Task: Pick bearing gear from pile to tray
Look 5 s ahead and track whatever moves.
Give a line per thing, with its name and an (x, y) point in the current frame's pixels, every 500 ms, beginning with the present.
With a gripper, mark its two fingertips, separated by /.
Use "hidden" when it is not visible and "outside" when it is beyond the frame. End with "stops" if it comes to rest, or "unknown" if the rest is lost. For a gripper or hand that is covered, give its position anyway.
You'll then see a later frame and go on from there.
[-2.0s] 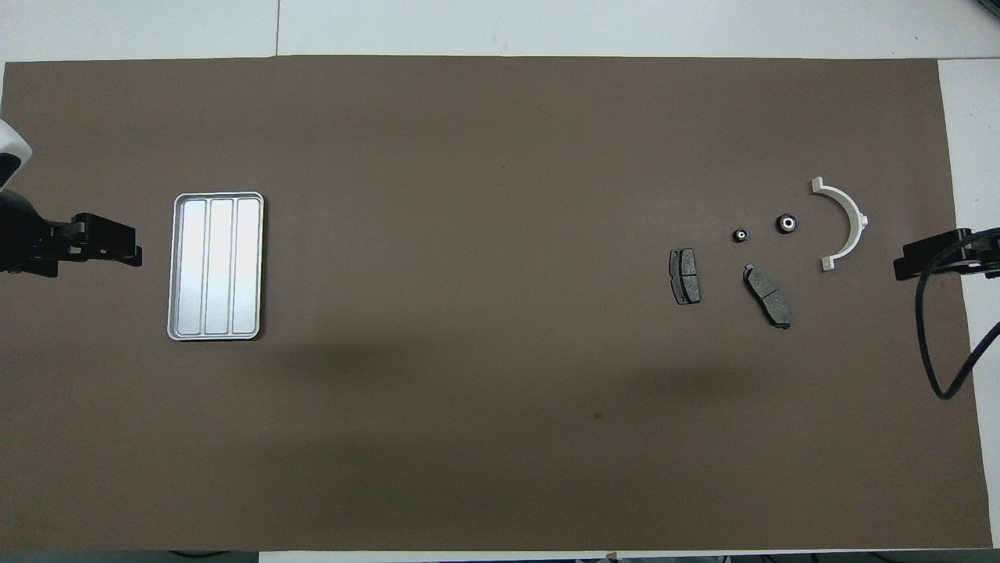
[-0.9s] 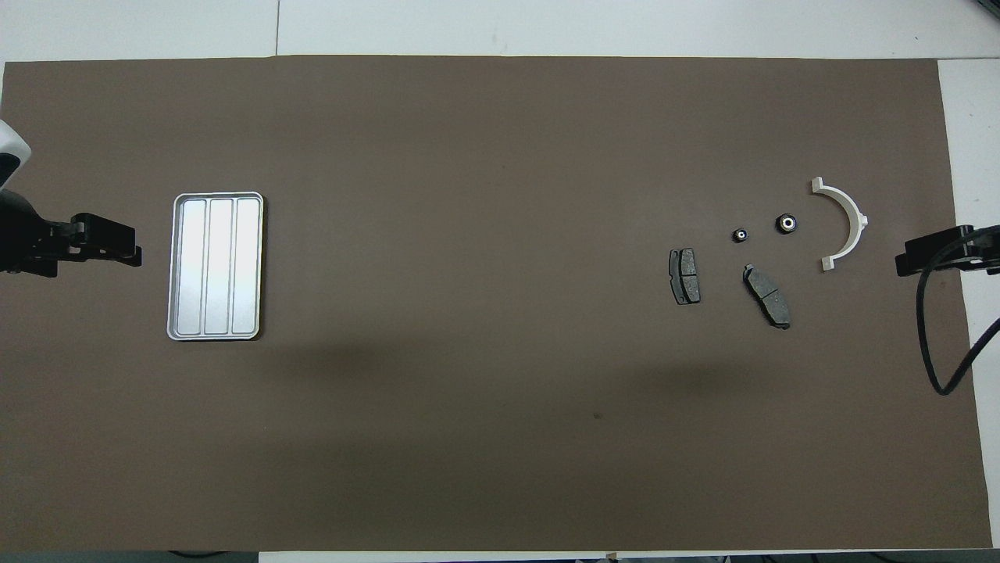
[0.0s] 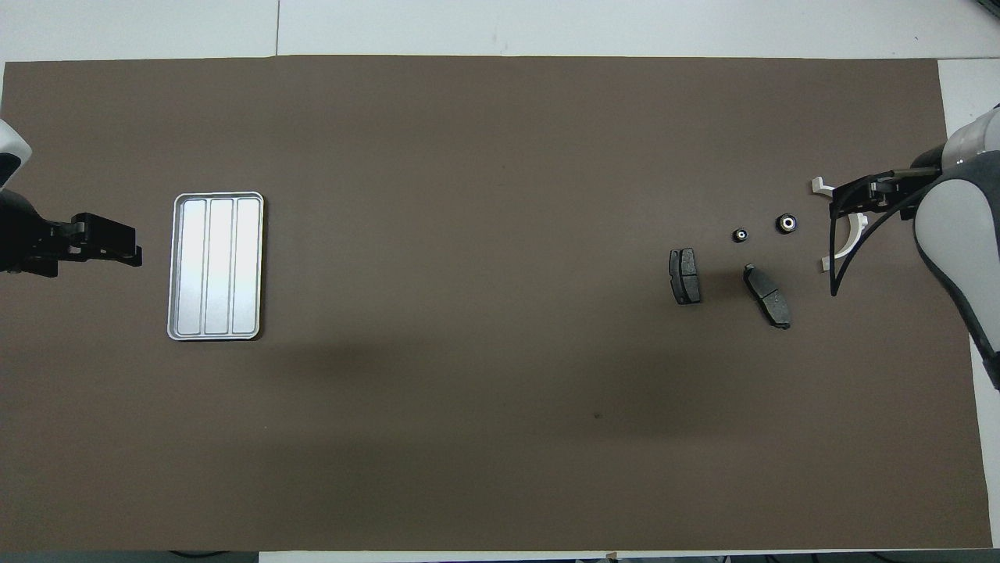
robot's right gripper: (903, 211)/(836, 211) (857, 210)/(797, 210) (833, 210)/(777, 210) (824, 209)/(770, 209) (820, 212)/(767, 213) (812, 222)/(763, 223) (796, 224)/(776, 224) (770, 183)/(746, 181) (578, 252)/(553, 244) (523, 298)/(502, 290) (523, 308)/(502, 300)

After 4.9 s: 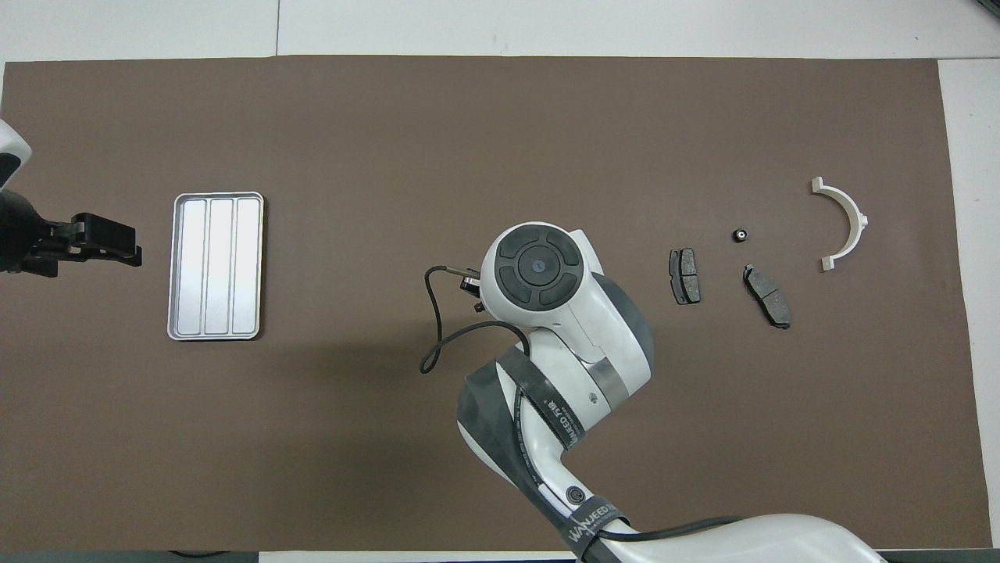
robot's left gripper: (131, 258)/(51, 269) (131, 258)/(51, 269) (132, 258)/(51, 269) (141, 260)/(61, 270) (199, 259)/(122, 273) (307, 240)/(238, 262) (458, 264)/(400, 289) (531, 283)/(481, 306) (546, 312)/(496, 331) (542, 317)/(496, 334) (530, 317)/(512, 324)
robot's right gripper: (521, 305)/(500, 297) (526, 315)/(507, 308) (526, 318)/(507, 311) (527, 320)/(508, 313) (541, 318)/(501, 303) (664, 253)/(617, 246) (776, 230)/(730, 233) (776, 228)/(731, 233) (772, 226)/(729, 232) (766, 228)/(724, 234) (760, 230)/(724, 235)

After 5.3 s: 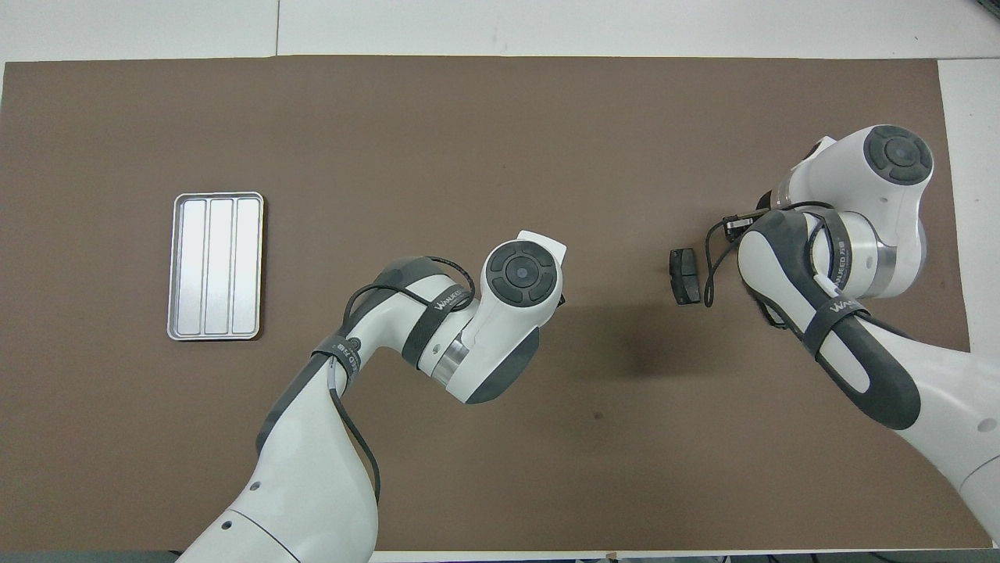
robot's left gripper: (526, 315)/(508, 323) (445, 284)/(426, 292) (286, 287)/(265, 293) (237, 285)/(217, 288) (230, 296)/(210, 300) (235, 303)/(216, 307) (238, 306)/(219, 310) (243, 302)/(212, 308) (258, 267)/(212, 280) (406, 259)/(352, 286) (523, 286)/(473, 313)
robot's right gripper: (752, 232)/(731, 235) (763, 207)/(748, 209) (658, 204)/(642, 202) (515, 271)/(499, 264) (488, 305)/(474, 299) (491, 310)/(478, 304) (496, 316)/(483, 310) (510, 323)/(477, 307) (571, 263)/(515, 240) (755, 192)/(686, 196) (894, 224)/(813, 235)

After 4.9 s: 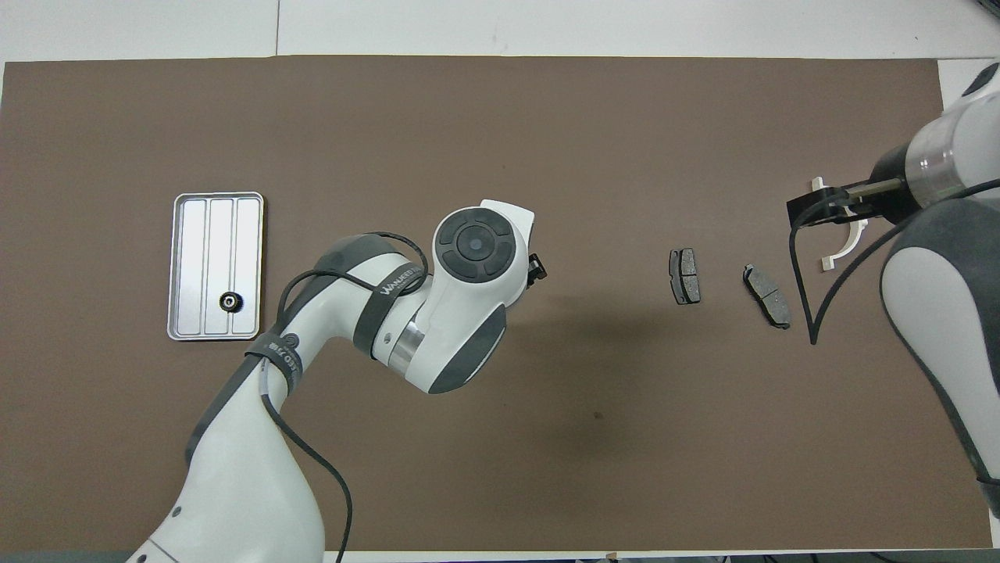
robot's left gripper: (519, 282)/(469, 310) (511, 295)/(464, 320) (510, 304)/(468, 327) (507, 306)/(473, 324) (503, 308)/(478, 322) (490, 309)/(478, 316) (396, 276)/(382, 282) (276, 257)/(261, 261) (224, 249)/(210, 252) (203, 251)/(189, 254) (211, 253)/(198, 256)
robot's right gripper: (874, 208)/(796, 219) (945, 229)/(862, 236) (985, 226)/(896, 232) (976, 227)/(887, 235) (969, 228)/(880, 234) (963, 255)/(876, 262) (966, 272)/(879, 279) (958, 277)/(870, 279) stops

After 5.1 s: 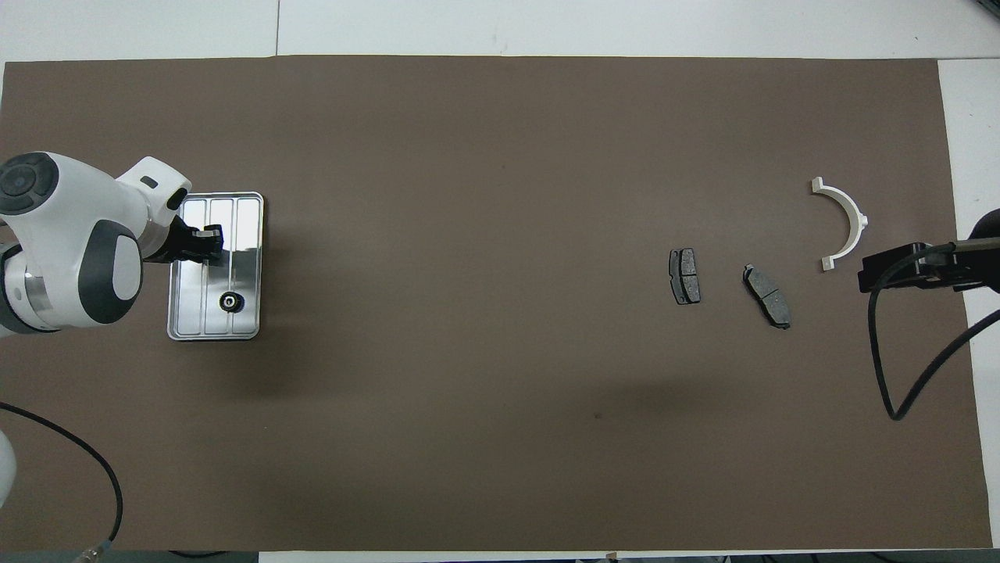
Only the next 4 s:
robot's left gripper: (212, 253)/(198, 256) (212, 253)/(199, 256) (224, 249)/(179, 260) (196, 245)/(135, 259) (151, 264)/(79, 280) (119, 273)/(40, 291) (119, 276)/(39, 294) (124, 277)/(43, 294) (130, 276)/(51, 293)
robot's right gripper: (954, 280)/(866, 281) (953, 281)/(866, 282) (955, 281)/(867, 282) (968, 284)/(881, 283) (967, 283)/(880, 283) (966, 284)/(880, 283) (970, 284)/(884, 284) stops

